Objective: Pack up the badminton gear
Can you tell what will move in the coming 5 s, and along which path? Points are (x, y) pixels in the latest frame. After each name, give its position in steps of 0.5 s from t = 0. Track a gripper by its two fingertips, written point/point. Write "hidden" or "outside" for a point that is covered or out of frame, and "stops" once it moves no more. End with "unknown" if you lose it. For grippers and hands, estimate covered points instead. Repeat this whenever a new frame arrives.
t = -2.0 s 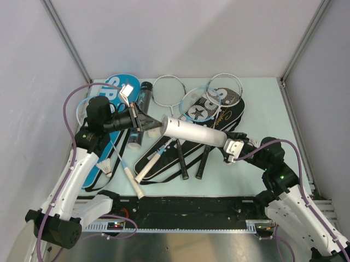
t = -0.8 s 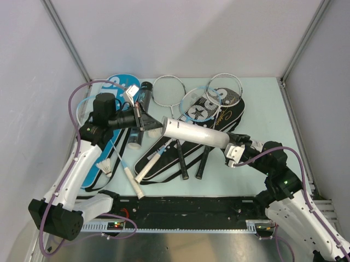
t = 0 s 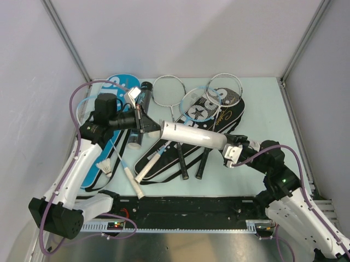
robot's left gripper: (161, 128)/(161, 128) (160, 128)/(160, 128) (160, 131)/(160, 131) (161, 133)/(161, 133) (160, 134)/(160, 134) stops

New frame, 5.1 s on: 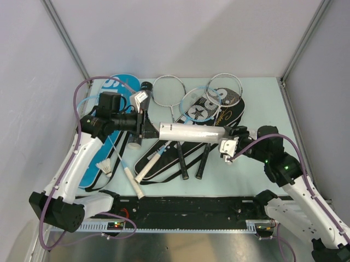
white shuttlecock tube: (208, 134) (208, 134) (207, 131) (205, 129) (213, 118) (246, 100) (267, 114) (263, 119) (261, 122) (262, 121) (259, 122)
robot's left gripper: (159, 135)/(161, 136) (159, 133)/(162, 133) (160, 129)/(163, 129) (156, 118)/(161, 119) (133, 100)/(152, 102) (122, 122)/(142, 122) (112, 124)/(133, 123) (109, 123)/(130, 122) (109, 123)/(130, 122) (114, 122)/(134, 121) (123, 108)/(141, 107)
robot's right gripper: (220, 141)/(223, 127) (220, 141)/(223, 127) (219, 140)/(221, 127) (218, 141)/(221, 128) (223, 129)/(230, 118) (252, 116)/(264, 111) (266, 121)/(277, 117) (262, 124)/(273, 120) (259, 123)/(276, 118) (258, 117)/(275, 113) (235, 110)/(251, 106)

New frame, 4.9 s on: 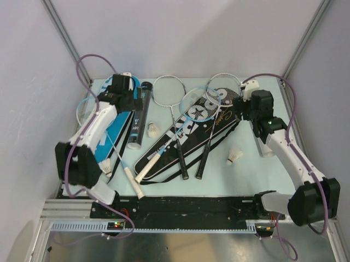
black shuttlecock tube: (140, 115) (140, 115) (139, 110) (138, 89) (157, 119) (162, 125) (163, 129) (161, 129) (156, 125) (151, 120) (146, 116)
round translucent tube lid: (147, 83) (147, 83) (147, 76) (145, 41) (182, 74) (193, 87) (198, 96) (199, 97) (207, 103) (215, 108) (223, 114)
robot's left gripper: (121, 108)/(139, 107) (133, 117)/(148, 118) (135, 114)/(146, 114) (135, 97)/(147, 97) (153, 125)/(162, 131) (156, 129)/(163, 139) (158, 132)/(163, 143) (156, 133)/(161, 144) (156, 126)/(162, 138) (153, 129)/(159, 141) (139, 119)/(149, 128)
robot's right gripper: (238, 110)/(255, 105) (221, 113)/(237, 108) (219, 113)/(235, 108) (208, 110)/(223, 106) (214, 102)/(224, 99) (211, 112)/(215, 109) (209, 100)/(212, 95) (198, 100)/(199, 100) (208, 97)/(208, 97) (219, 87)/(219, 87) (220, 107)/(220, 107)

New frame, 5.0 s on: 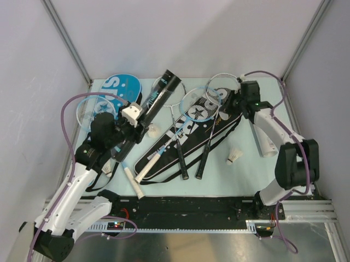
black shuttlecock tube: (146, 116) (116, 100) (87, 85) (81, 90) (76, 95) (80, 92) (84, 90) (86, 89) stops
round translucent tube lid: (224, 114) hidden hidden hidden (223, 125) stops
robot's left gripper: (137, 118)/(148, 127) (115, 114)/(130, 118) (86, 97)/(104, 98) (77, 105)/(95, 106) (81, 108)/(98, 109) (77, 106)/(96, 106) (84, 102)/(102, 103) (86, 100)/(105, 101) stops
robot's right gripper: (220, 110)/(220, 110) (218, 117)/(222, 118) (163, 129)/(167, 129) (115, 147)/(120, 143) (105, 161)/(110, 154) (104, 160)/(110, 154) (112, 158)/(115, 155) (114, 158)/(118, 153) (106, 156)/(109, 149) (108, 161)/(110, 156) (109, 159)/(109, 159)

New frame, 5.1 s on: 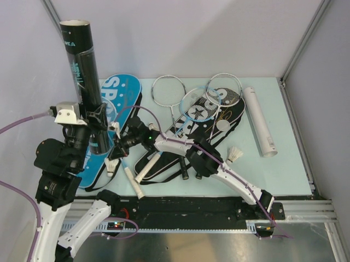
black shuttlecock tube: (87, 88) (90, 89) (119, 99) (150, 127) (158, 131) (159, 132) (161, 134) stops
white feather shuttlecock: (111, 166) (113, 154) (148, 113) (204, 88) (213, 92) (209, 92) (203, 100) (199, 105) hidden (194, 105) (194, 105)
robot's left gripper: (86, 100)/(104, 101) (86, 100)/(104, 101) (114, 107)/(129, 113) (142, 130)/(152, 139) (150, 133)/(158, 144) (151, 134)/(159, 145) (153, 135)/(160, 147) (154, 138)/(161, 150) (154, 138)/(161, 150) (152, 134)/(160, 146) (154, 135)/(161, 147)
robot's right gripper: (110, 159)/(110, 159) (107, 147)/(107, 147) (151, 103)/(151, 103) (208, 80)/(208, 80) (218, 82)/(218, 82) (214, 83)/(214, 83) (205, 95)/(205, 95) (195, 108)/(195, 108) (194, 109)/(195, 108) (220, 96)/(226, 97) (230, 122)/(241, 124)

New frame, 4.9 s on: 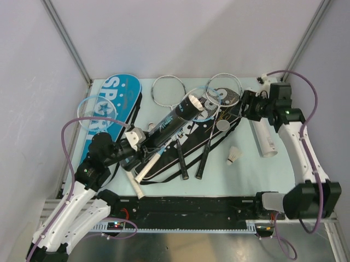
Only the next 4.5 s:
white feather shuttlecock: (234, 156) (234, 156) (234, 154) (231, 138) (220, 108) (214, 102) (207, 101) (201, 108) hidden hidden
robot's left gripper: (153, 135)/(160, 147) (156, 134)/(162, 148) (156, 134)/(162, 147) (156, 134)/(163, 147) (157, 134)/(164, 147) (158, 136)/(164, 148) (158, 136)/(165, 148) (158, 137)/(164, 151) stops
robot's right gripper: (230, 112)/(240, 114) (230, 139)/(240, 140) (233, 146)/(233, 146) (233, 130)/(233, 130) (226, 97)/(226, 97) (220, 85)/(220, 85) (212, 98)/(212, 98) (201, 108)/(201, 108) (193, 113)/(193, 113) (192, 113)/(193, 113)

